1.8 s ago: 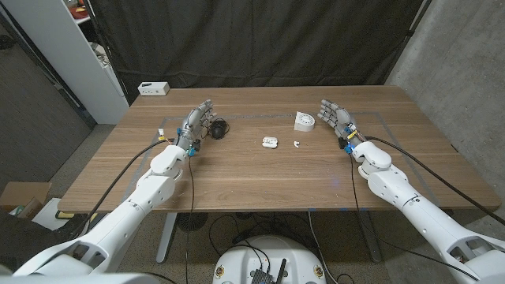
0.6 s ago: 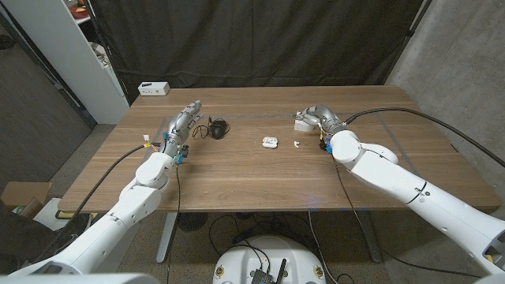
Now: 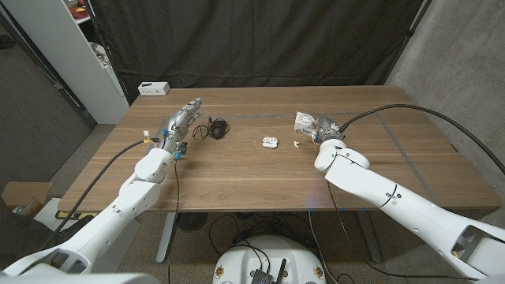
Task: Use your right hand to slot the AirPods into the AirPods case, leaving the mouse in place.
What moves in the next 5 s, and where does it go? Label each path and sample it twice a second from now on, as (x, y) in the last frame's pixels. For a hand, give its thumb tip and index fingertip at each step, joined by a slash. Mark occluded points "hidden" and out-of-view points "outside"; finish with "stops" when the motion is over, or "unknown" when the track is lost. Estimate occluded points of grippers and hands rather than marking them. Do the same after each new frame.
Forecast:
white AirPod earbud: (297, 144) (297, 144) (297, 144) (296, 145) (294, 147) (292, 148) (290, 149) stops
right robot hand: (297, 131)/(299, 126) (294, 135)/(297, 132) (290, 139)/(295, 138) (290, 143)/(294, 141) (291, 146)/(292, 142) (291, 147)/(291, 142) (290, 147)/(289, 141) (290, 147)/(288, 140) (285, 146)/(285, 140) (287, 150)/(288, 145) (288, 151)/(288, 146)

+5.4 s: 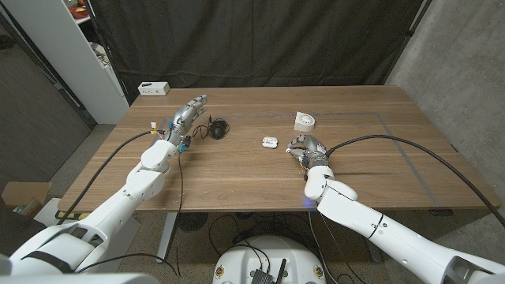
white AirPod earbud: (288, 150) (287, 147) (284, 144) (274, 139) (272, 144) (271, 145) (272, 144) (274, 144) (276, 145) stops
left robot hand: (207, 109)/(205, 96) (206, 110)/(205, 97) (205, 112)/(203, 98) (200, 114)/(199, 100) (198, 116)/(196, 104) (195, 116)/(193, 106) (196, 114)/(194, 105) (196, 114)/(195, 105) (196, 115)/(194, 106) (196, 114)/(195, 106) (197, 111)/(195, 102)
right robot hand: (288, 151)/(288, 147) (287, 151)/(288, 144) (283, 149)/(284, 141) (275, 143)/(274, 136) (275, 149)/(271, 141) (275, 150)/(268, 142) (274, 147)/(270, 142) (277, 145)/(273, 142) (280, 143)/(276, 143) (279, 141)/(276, 143) (279, 140)/(275, 139)

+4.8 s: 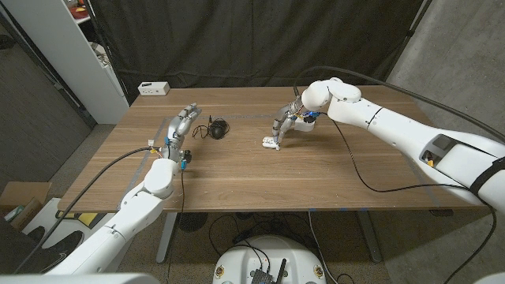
left robot hand: (196, 113)/(195, 104) (199, 106)/(197, 98) (205, 97)/(203, 89) (208, 91)/(208, 81) (207, 87)/(209, 77) (205, 83)/(209, 72) stops
right robot hand: (279, 141)/(275, 142) (277, 139)/(275, 137) (278, 139)/(279, 136) (280, 142)/(286, 138) (278, 144)/(284, 143) (273, 145)/(281, 146) stops

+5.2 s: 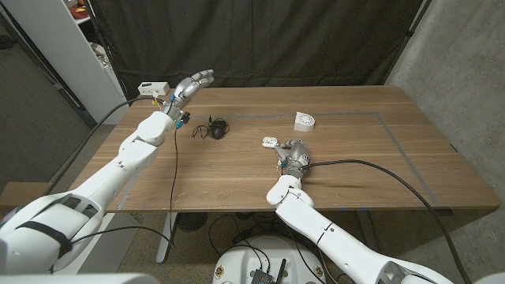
white AirPod earbud: (277, 147) (277, 147) (276, 146) (273, 144) (270, 142) (269, 134) hidden hidden (264, 139) (267, 137) (271, 134)
left robot hand: (206, 81)/(212, 71) (207, 81)/(214, 71) (208, 80)/(214, 71) (209, 80)/(215, 71) (210, 80)/(216, 71) (211, 83)/(217, 73) (212, 85)/(217, 75) (214, 86)/(218, 76) (217, 88)/(218, 78) (217, 90)/(219, 80) (218, 93)/(220, 82)
right robot hand: (276, 147)/(281, 146) (275, 148)/(280, 145) (275, 148)/(278, 144) (271, 146)/(276, 142) (267, 143)/(273, 139) (266, 135)/(272, 130) (266, 121)/(273, 119) (265, 123)/(270, 122) (262, 137)/(267, 135) (264, 136)/(269, 135) (268, 132)/(272, 132)

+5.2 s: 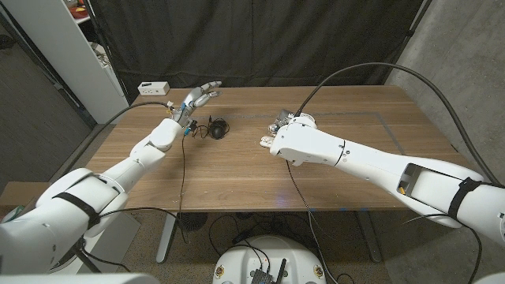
right robot hand: (269, 130)/(274, 130) (272, 130)/(270, 124) (270, 129)/(266, 121) (271, 131)/(266, 124) (272, 133)/(267, 127) (273, 134)/(268, 129) (274, 135)/(270, 130) stops

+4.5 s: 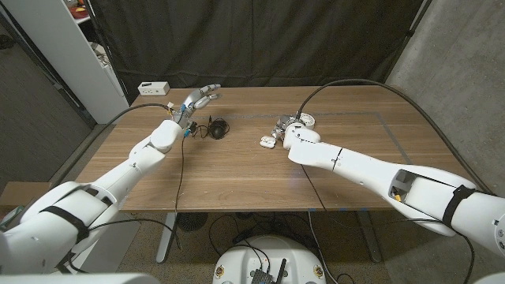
white AirPod earbud: (275, 134) (274, 133) (269, 131) (264, 130) (263, 130) (262, 130) hidden hidden hidden hidden hidden
right robot hand: (275, 136)/(273, 131) (273, 134)/(272, 129) (271, 132)/(270, 127) (273, 130)/(268, 126) (268, 127)/(268, 121) (257, 131)/(263, 123) (254, 128)/(262, 121) (254, 123)/(262, 118) (255, 125)/(262, 120) (255, 128)/(262, 122) (256, 130)/(263, 124)

